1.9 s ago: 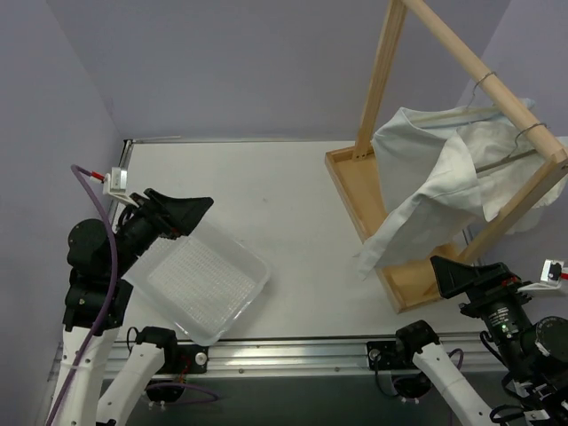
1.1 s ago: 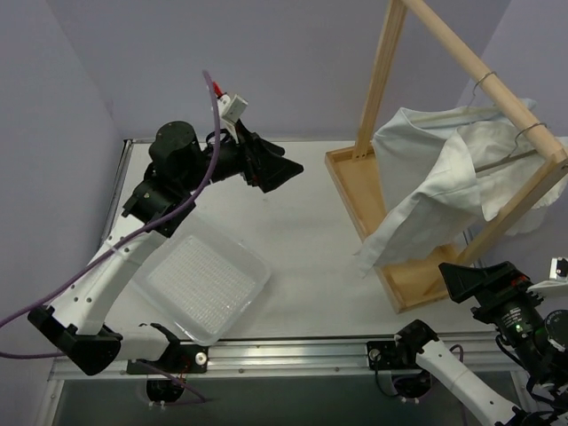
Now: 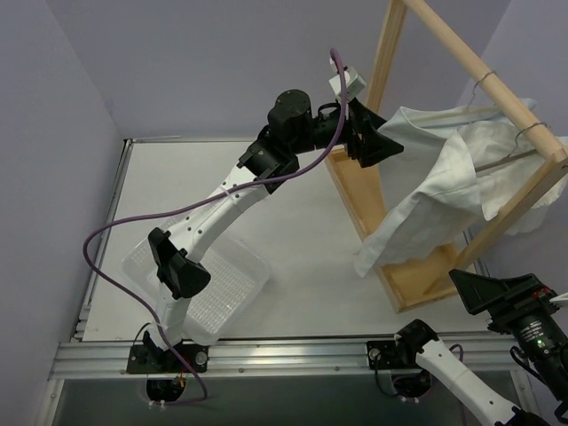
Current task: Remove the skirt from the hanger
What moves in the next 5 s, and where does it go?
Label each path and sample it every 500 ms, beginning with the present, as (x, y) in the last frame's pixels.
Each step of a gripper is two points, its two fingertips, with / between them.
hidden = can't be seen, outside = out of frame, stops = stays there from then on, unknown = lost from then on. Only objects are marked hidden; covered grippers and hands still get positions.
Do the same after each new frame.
pale blue skirt: (441, 158) (444, 159) (447, 160) (445, 155) (438, 152) (404, 174) (340, 219) (300, 254) (305, 268) (311, 275) (313, 279)
cream hanger: (458, 123) (460, 124) (464, 125) (460, 118) (452, 114) (416, 140) (350, 185) (311, 221) (319, 235) (325, 243) (328, 247)
robot's left gripper: (389, 123)/(404, 147) (401, 132)/(411, 148) (408, 142)/(410, 144) (401, 132)/(403, 134) (396, 127)/(398, 130) (366, 142)/(368, 144) (292, 201)/(294, 203) (265, 235)/(267, 236) (271, 244)/(272, 246) (279, 246)/(281, 248) (283, 251)/(284, 253)
robot's right gripper: (452, 270)/(472, 280) (454, 270)/(474, 281) (455, 270)/(474, 281) (456, 269)/(476, 280) (456, 269)/(476, 280) (446, 266)/(469, 277) (403, 249)/(429, 257) (391, 223)/(405, 227) (377, 208)/(395, 211) (355, 239)/(375, 238) (343, 235)/(360, 233)

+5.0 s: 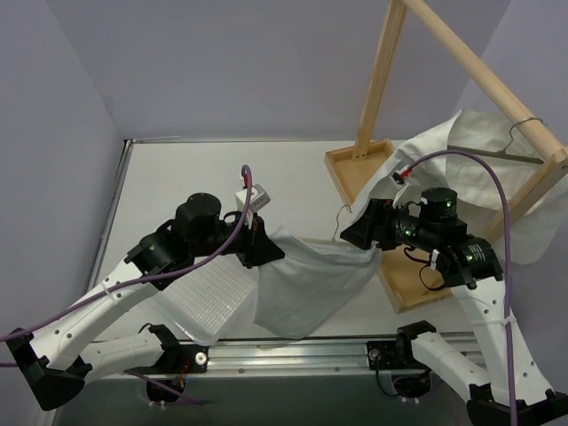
pale blue skirt: (313, 280) (316, 279) (321, 276) (325, 273) (328, 268) (321, 267) (317, 268) (316, 269) (315, 270) (298, 259) (247, 239)
cream hanger: (328, 248) (332, 247) (336, 246) (339, 247) (341, 246) (340, 243) (338, 240) (333, 240) (329, 239) (327, 235) (337, 235)
robot's left gripper: (283, 251)/(284, 253) (286, 250)/(287, 252) (287, 250)/(288, 252) (279, 248)/(286, 260) (276, 260)/(277, 262) (256, 252)/(256, 252) (239, 255)/(239, 255) (253, 264)/(253, 264) (274, 255)/(274, 255) (286, 251)/(286, 251) (218, 187)/(218, 187)
robot's right gripper: (343, 234)/(359, 232) (334, 227)/(347, 226) (329, 227)/(330, 227) (338, 226)/(339, 226) (347, 223)/(347, 224) (349, 225)/(349, 225) (361, 224)/(362, 224) (354, 222)/(354, 222) (334, 216)/(334, 216) (315, 203)/(315, 203) (339, 208)/(339, 208)

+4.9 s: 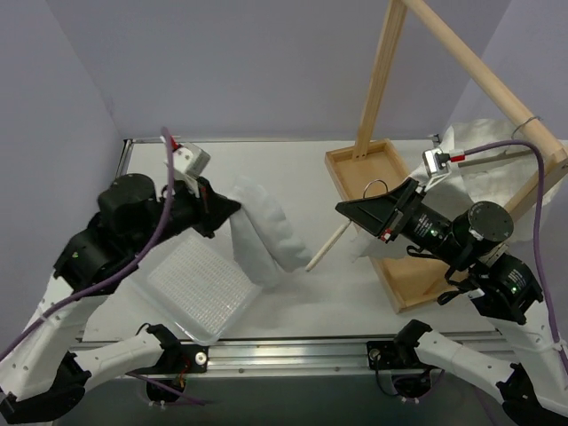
pale blue skirt: (264, 235) (196, 248) (183, 260) (191, 263) stops
cream hanger: (338, 233) (334, 239) (329, 244) (317, 247) (315, 254) (320, 261) (321, 263) (320, 262) (318, 261) (311, 241) (315, 187)
robot's left gripper: (240, 204)/(240, 204) (177, 195)/(177, 195) (195, 233)/(195, 233) (206, 252)/(226, 245) (186, 242)/(206, 234) (235, 222)/(245, 237) (261, 239)/(267, 260) (272, 242)/(280, 261) (278, 250)/(278, 250) (275, 243)/(275, 244) (272, 187)/(273, 188)
robot's right gripper: (336, 205)/(336, 205) (337, 212)/(337, 212) (331, 218)/(331, 218) (323, 221)/(323, 221) (322, 232)/(322, 232) (330, 241)/(330, 241) (330, 243)/(330, 243) (329, 243)/(329, 243) (319, 239)/(338, 245) (331, 242)/(352, 249) (358, 258)/(373, 265)

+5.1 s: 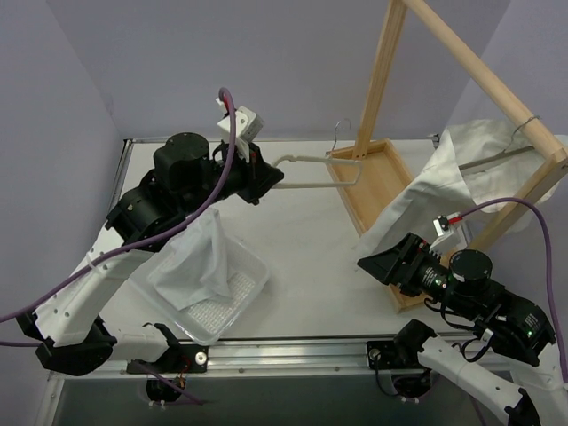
cream hanger: (317, 169) (379, 120) (418, 92) (443, 111) (454, 106) (452, 110) (456, 107) (451, 112) (448, 108) (453, 109) (453, 109)
white pleated skirt: (463, 187) (463, 187) (462, 187) (462, 187) (462, 187) (465, 188) (478, 190) (481, 187) (478, 187) (486, 185) (475, 192)
robot's left gripper: (282, 173)/(283, 174) (339, 122)/(339, 122) (365, 99)/(365, 100) (391, 118)/(391, 118) (375, 139)/(396, 156) (395, 171)/(407, 203) (435, 180)/(445, 213) (438, 180)/(450, 213) (428, 165)/(442, 188) (446, 182)/(447, 183) (442, 182)/(442, 183)
robot's right gripper: (361, 261)/(376, 269) (367, 264)/(382, 273) (370, 263)/(386, 273) (376, 265)/(392, 275) (379, 269)/(394, 278) (386, 270)/(401, 280) (392, 270)/(407, 280) (396, 273)/(411, 283) (397, 274)/(412, 284) stops

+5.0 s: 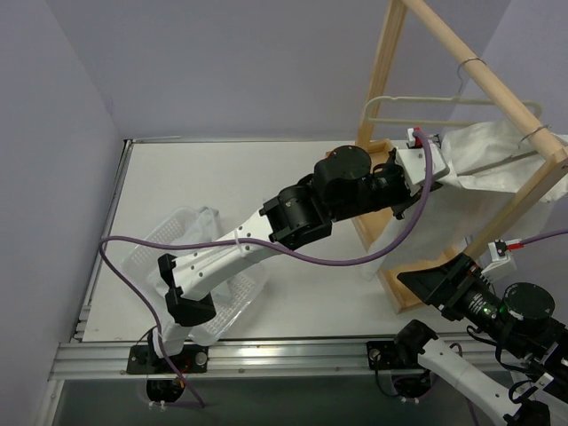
white pleated skirt: (475, 193) (465, 189) (474, 193) (467, 190) (471, 192) (480, 194) (478, 194) (471, 174) (447, 192) (388, 208) (307, 241)
grey hanger: (505, 166) (501, 165) (502, 166) (502, 164) (502, 165) (503, 166) (502, 165) (491, 148) (464, 160) (401, 175) (316, 207)
robot's left gripper: (441, 181)/(442, 182) (435, 172)/(435, 173) (426, 167)/(444, 209) (408, 160)/(429, 200) (425, 154)/(443, 189) (437, 178)/(446, 195) (443, 186)/(445, 188) (436, 174)/(437, 176) (418, 184)/(419, 186) (352, 196)/(353, 198) (267, 241)/(269, 242)
robot's right gripper: (400, 275)/(415, 285) (402, 275)/(416, 285) (406, 277)/(420, 287) (404, 278)/(419, 288) (405, 278)/(419, 288) (413, 282)/(426, 291) (415, 283)/(429, 293) (417, 283)/(430, 293) (417, 283)/(430, 293) (397, 271)/(414, 281) (360, 235)/(376, 240)

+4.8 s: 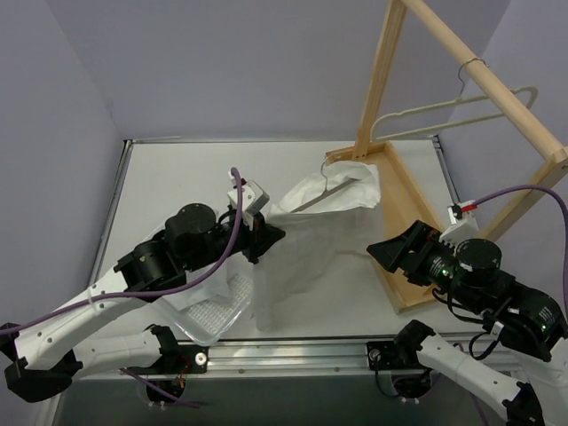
white pleated skirt: (313, 235) (294, 254) (299, 265) (304, 275) (303, 279) (308, 277) (326, 275) (335, 277) (325, 269) (329, 281) (342, 304)
grey hanger: (322, 201) (304, 222) (314, 231) (323, 237) (325, 241) (333, 243) (345, 249) (359, 252) (375, 255) (370, 256) (350, 255)
robot's left gripper: (283, 229)/(285, 231) (266, 248)/(267, 250) (275, 256)/(276, 258) (280, 258)/(281, 259) (283, 259)/(284, 260) (275, 250)/(285, 264) (272, 256)/(280, 267) (277, 262)/(277, 262) (265, 258)/(265, 258) (281, 271)/(289, 286) (263, 253)/(271, 277)
robot's right gripper: (370, 248)/(390, 256) (334, 206)/(343, 208) (327, 204)/(334, 205) (319, 212)/(325, 213) (321, 223)/(321, 223) (331, 224)/(331, 224) (347, 229)/(347, 229) (362, 232)/(362, 232) (392, 232)/(392, 232) (365, 227)/(365, 227) (360, 229)/(360, 229)

